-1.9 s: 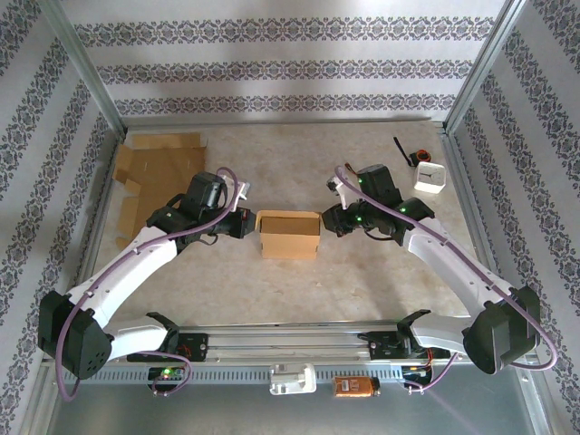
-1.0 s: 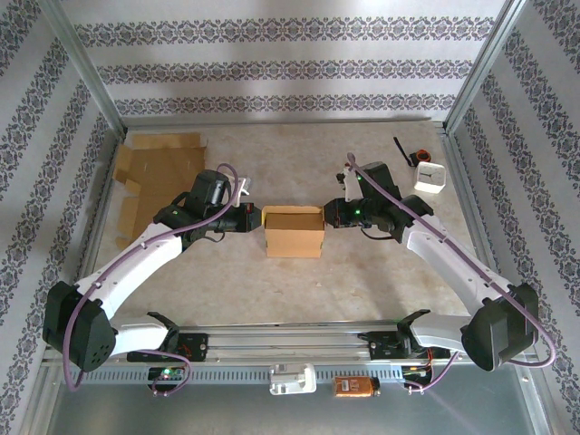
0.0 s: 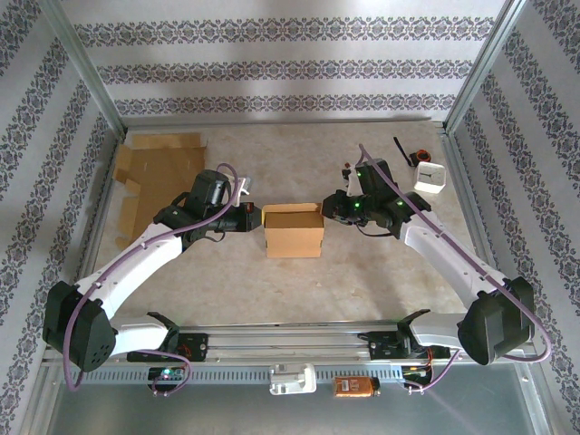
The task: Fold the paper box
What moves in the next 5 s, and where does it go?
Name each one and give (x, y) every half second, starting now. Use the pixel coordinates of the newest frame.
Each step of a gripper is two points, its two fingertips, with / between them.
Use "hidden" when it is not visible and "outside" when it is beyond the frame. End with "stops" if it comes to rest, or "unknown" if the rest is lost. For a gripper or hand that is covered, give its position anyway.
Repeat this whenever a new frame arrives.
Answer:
robot's left gripper: (263, 218)/(263, 218) (263, 218)/(263, 218) (264, 219)/(264, 219) (269, 218)/(269, 218) (272, 213)/(272, 213) (274, 211)/(274, 211) (267, 217)/(267, 217) (265, 225)/(267, 225) (254, 224)/(265, 221) (262, 210)/(273, 205) (264, 217)/(268, 215)
robot's right gripper: (322, 211)/(324, 212) (321, 210)/(324, 211) (328, 213)/(330, 214) (329, 215)/(331, 216) (328, 219)/(330, 219) (329, 220)/(331, 220) (327, 220)/(329, 221) (324, 222)/(333, 223) (326, 209)/(340, 214) (321, 212)/(327, 215) (320, 223)/(324, 225)

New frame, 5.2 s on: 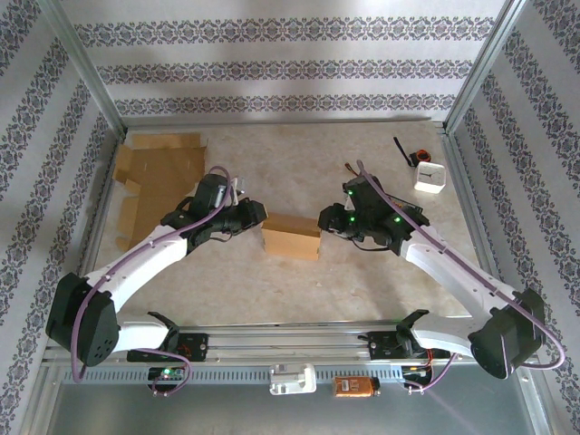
robot's left gripper: (263, 217)/(267, 215) (258, 223)/(269, 217) (264, 223)/(269, 221) (254, 232)/(267, 226) (261, 229)/(271, 224) (267, 221)/(273, 218) (268, 223)/(273, 221) (268, 224)/(270, 223) (265, 221)/(270, 221) (252, 229)/(262, 232) (270, 241)/(279, 244)
robot's right gripper: (321, 222)/(328, 225) (321, 222)/(333, 227) (320, 230)/(329, 233) (317, 204)/(330, 206) (327, 222)/(337, 228) (324, 231)/(330, 236) (322, 231)/(327, 234) (323, 231)/(328, 234) (325, 228)/(329, 230) stops

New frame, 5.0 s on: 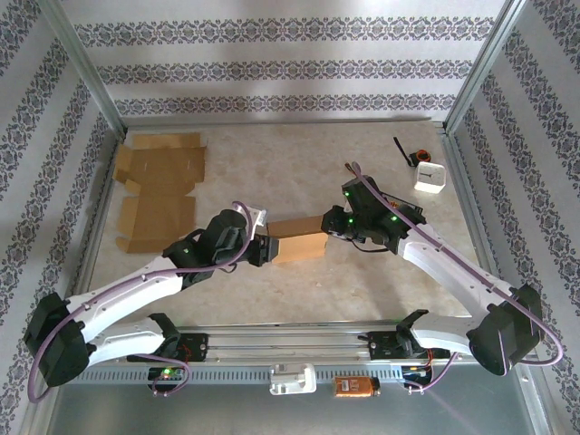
folded brown cardboard box: (297, 239) (298, 237) (298, 236) (298, 236) (298, 236) (298, 235) (298, 233) (297, 232) (300, 259) (302, 278) (305, 241)
robot's left gripper: (270, 241)/(279, 244) (264, 232)/(269, 234) (268, 232)/(268, 232) (261, 221)/(270, 221) (262, 226)/(275, 220) (270, 226)/(272, 225) (260, 223)/(271, 219) (268, 226)/(268, 226) (258, 262)/(268, 258) (254, 288)/(273, 280) (282, 258)/(291, 251)
robot's right gripper: (325, 225)/(330, 227) (325, 226)/(329, 227) (325, 225)/(329, 227) (322, 220)/(331, 223) (324, 225)/(333, 229) (324, 226)/(331, 229) (326, 217)/(335, 221) (324, 223)/(329, 225) (330, 256)/(339, 258) (325, 274)/(345, 281) (324, 253)/(332, 257)

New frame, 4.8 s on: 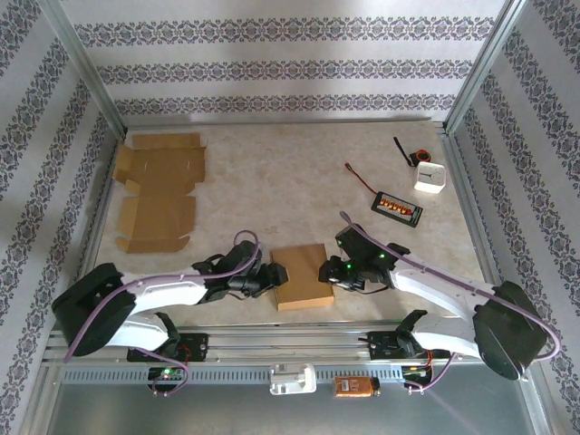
folded brown cardboard box: (302, 277) (311, 186) (308, 165) (308, 165) (308, 165) (311, 166) (323, 169) (333, 172) stops
flat cardboard box blank: (159, 192) (159, 192) (159, 192) (160, 192) (160, 191) (172, 191) (231, 191) (277, 192) (270, 198) (263, 203) (269, 210)
robot's left gripper: (275, 286)/(287, 280) (288, 190)/(296, 185) (274, 171)/(292, 162) (143, 136)/(166, 125) (108, 160)/(134, 154) (122, 173)/(132, 169) (174, 150)/(174, 150) (247, 168)/(247, 168) (247, 166)/(247, 166) (238, 164)/(242, 167) (202, 174)/(223, 181)
robot's right gripper: (321, 279)/(331, 283) (326, 190)/(334, 193) (316, 145)/(336, 153) (319, 146)/(346, 152) (303, 169)/(332, 172) (282, 167)/(312, 168) (287, 158)/(318, 155) (301, 158)/(318, 130) (301, 162)/(305, 141) (297, 147)/(297, 147) (295, 151)/(295, 151)

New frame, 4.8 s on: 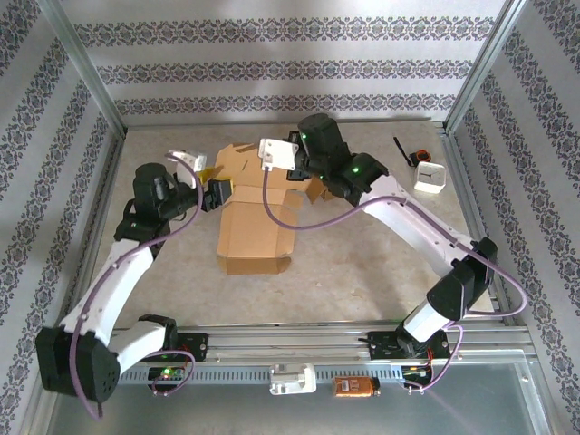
flat cardboard box blank: (259, 207) (285, 214) (306, 221) (309, 222) (311, 223) (315, 224) stops
robot's left gripper: (214, 171)/(232, 179) (203, 188)/(225, 193) (246, 195)/(255, 188) (269, 190)/(271, 173) (278, 175)/(277, 173) (285, 175)/(285, 175) (289, 176)/(289, 176) (290, 178)/(291, 177) (288, 184)/(290, 177) (299, 184)/(299, 179) (306, 189)/(305, 179)
robot's right gripper: (283, 148)/(283, 148) (301, 169)/(301, 169) (304, 180)/(304, 180) (306, 177)/(306, 177) (305, 180)/(306, 177) (309, 179)/(330, 156) (312, 174)/(326, 169) (308, 189)/(320, 189) stops

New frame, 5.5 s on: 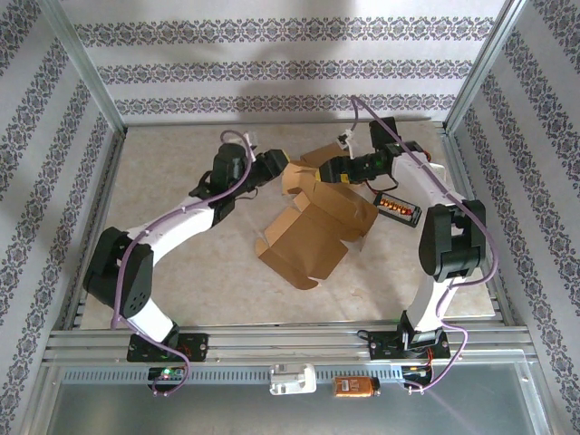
flat cardboard box blank: (317, 225) (316, 227) (314, 229) (310, 233) stops
robot's left gripper: (280, 161)/(287, 157) (292, 180)/(293, 180) (285, 179)/(286, 179) (294, 183)/(295, 183) (300, 198)/(304, 197) (279, 203)/(289, 205) (288, 215)/(297, 218) (277, 209)/(292, 214) (297, 212)/(303, 214) (291, 215)/(303, 218) (257, 179)/(273, 184)
robot's right gripper: (317, 177)/(331, 178) (323, 183)/(334, 185) (320, 189)/(331, 189) (314, 195)/(326, 193) stops

